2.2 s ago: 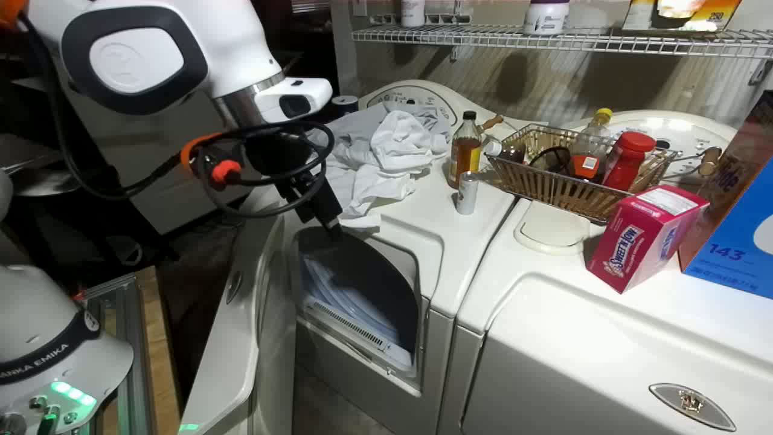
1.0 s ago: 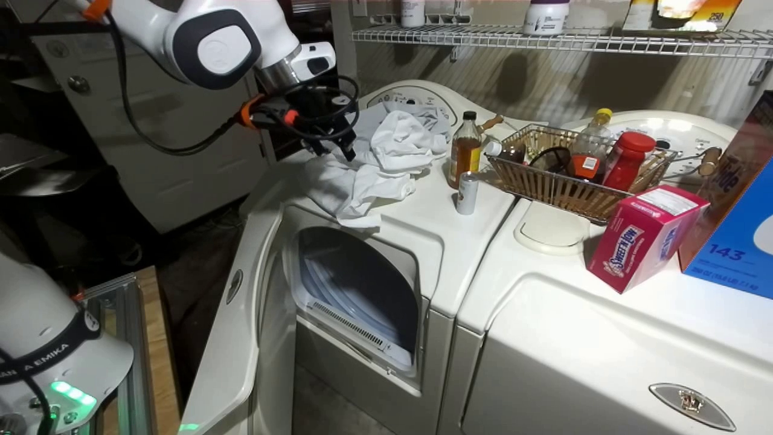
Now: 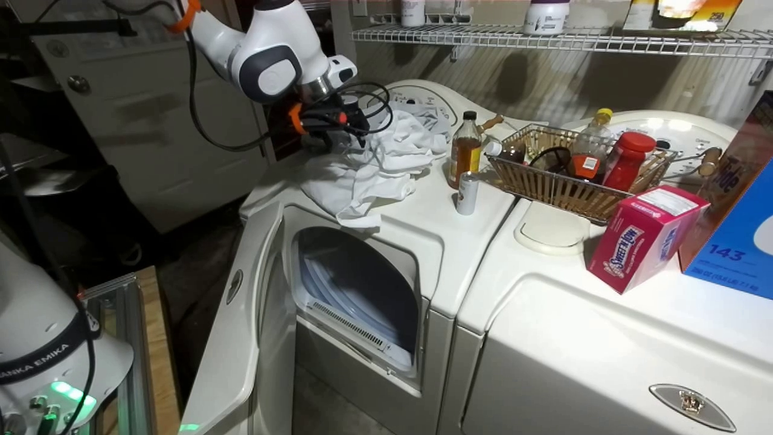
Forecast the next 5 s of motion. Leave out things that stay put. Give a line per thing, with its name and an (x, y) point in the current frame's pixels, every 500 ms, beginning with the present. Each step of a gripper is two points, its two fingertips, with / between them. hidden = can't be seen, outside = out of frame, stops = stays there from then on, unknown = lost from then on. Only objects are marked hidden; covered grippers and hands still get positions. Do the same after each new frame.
white cloth: (373, 167) (373, 167) (373, 167) (373, 167) (373, 167) (373, 167) (370, 163) (372, 150) (380, 126) (393, 100) (391, 107)
gripper: (363, 145)/(333, 146) (395, 132)/(365, 140) (399, 144)/(384, 148) (389, 137)/(367, 143) (397, 140)/(369, 146) (390, 147)/(375, 150) (378, 126)/(378, 126) (392, 50)/(391, 50) outside outside outside

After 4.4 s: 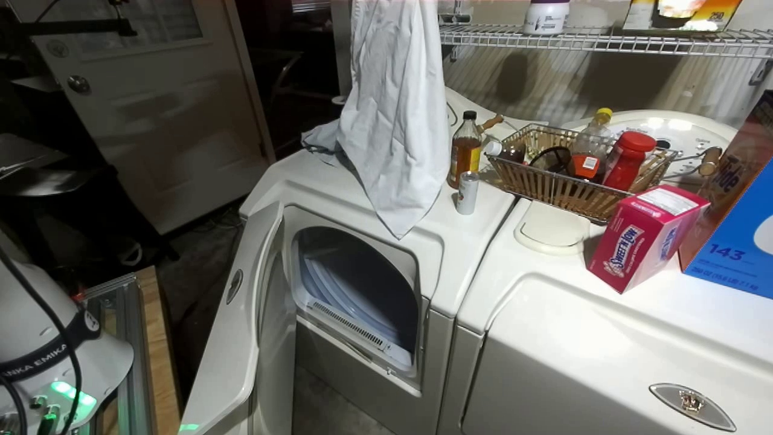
white cloth: (394, 99) (392, 106) (389, 112) (388, 121) (392, 141) (394, 155) stops
gripper: outside outside outside outside outside outside outside (391, 35)/(368, 39) (379, 79)/(359, 76) (376, 139)/(359, 117) (394, 193)/(373, 171)

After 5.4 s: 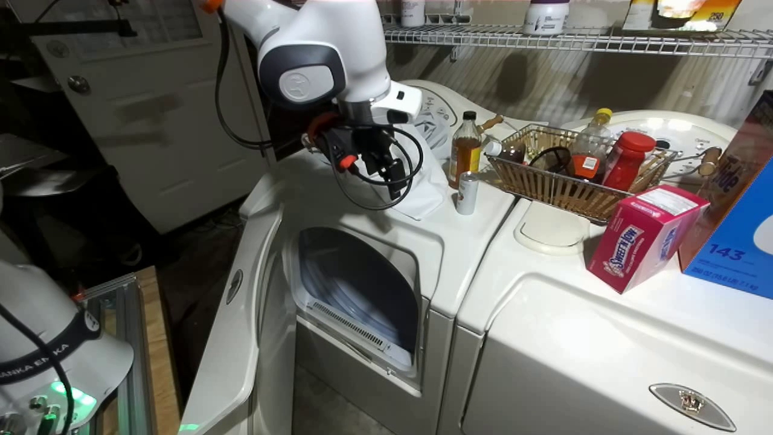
white cloth: (394, 155) (394, 155) (394, 155) (394, 155) (394, 155) (387, 147) (369, 132) (361, 137) (359, 143) (368, 144) (375, 147)
gripper: (396, 197)/(375, 174) (411, 218)/(391, 193) (423, 223)/(404, 199) (423, 223)/(414, 209) (416, 211)/(415, 209) (396, 179)/(395, 177) (360, 111)/(359, 109) (346, 100)/(345, 97) (361, 100)/(361, 97) (411, 77)/(410, 74) (455, 84)/(454, 81)

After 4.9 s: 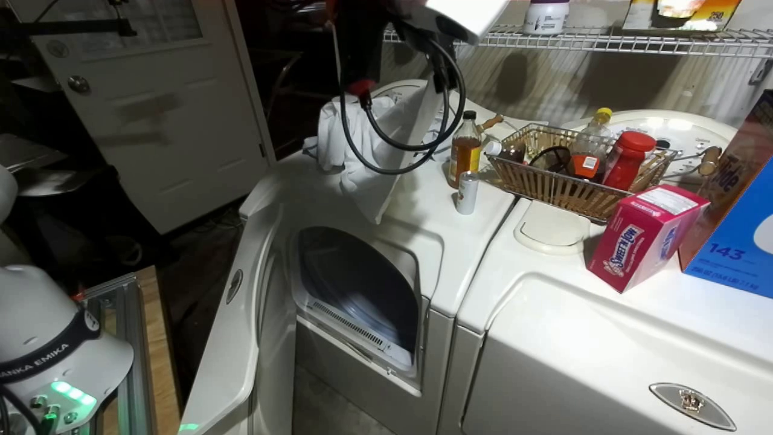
white cloth: (373, 146) (379, 150) (379, 146) (365, 120) (363, 126) (364, 139) (364, 148) stops
gripper: (446, 82)/(446, 78) (471, 88)/(470, 84) (462, 54)/(461, 51) outside (353, 5)/(352, 3) (365, 38)/(365, 36) (361, 69)/(361, 68) (375, 84)/(374, 83) (374, 104)/(371, 99) (382, 85)/(372, 70) (359, 77)/(347, 59)

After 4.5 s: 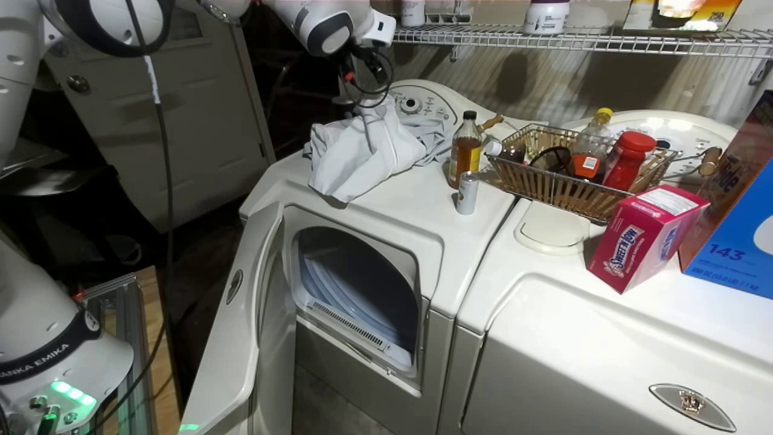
gripper: (382, 83)/(371, 67) (356, 78)/(344, 59) (322, 99)/(313, 84) (308, 119)/(299, 103) (301, 152)/(294, 137) (309, 167)/(297, 152) (318, 173)/(301, 162) (324, 178)/(314, 172) (332, 171)/(319, 163) (325, 168)/(321, 166) (321, 137)/(320, 136)

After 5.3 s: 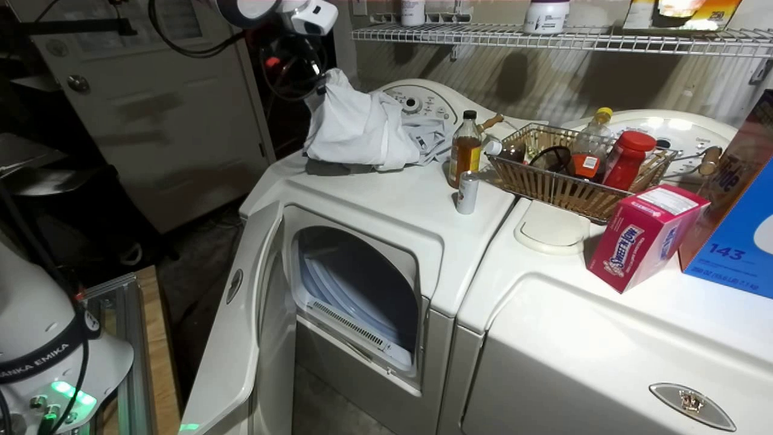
white cloth: (356, 127) (342, 80) (355, 85) (360, 105) (362, 131) (363, 147) (362, 157) (360, 163) (361, 171) (361, 179) (362, 183)
gripper: (323, 93)/(323, 92) (323, 20)/(323, 19) outside outside (351, 38)/(350, 36) (347, 65)/(346, 64) (338, 56)/(337, 55) (352, 65)/(351, 64) (372, 101)/(372, 99) (380, 146)/(380, 144) (392, 178)/(392, 176)

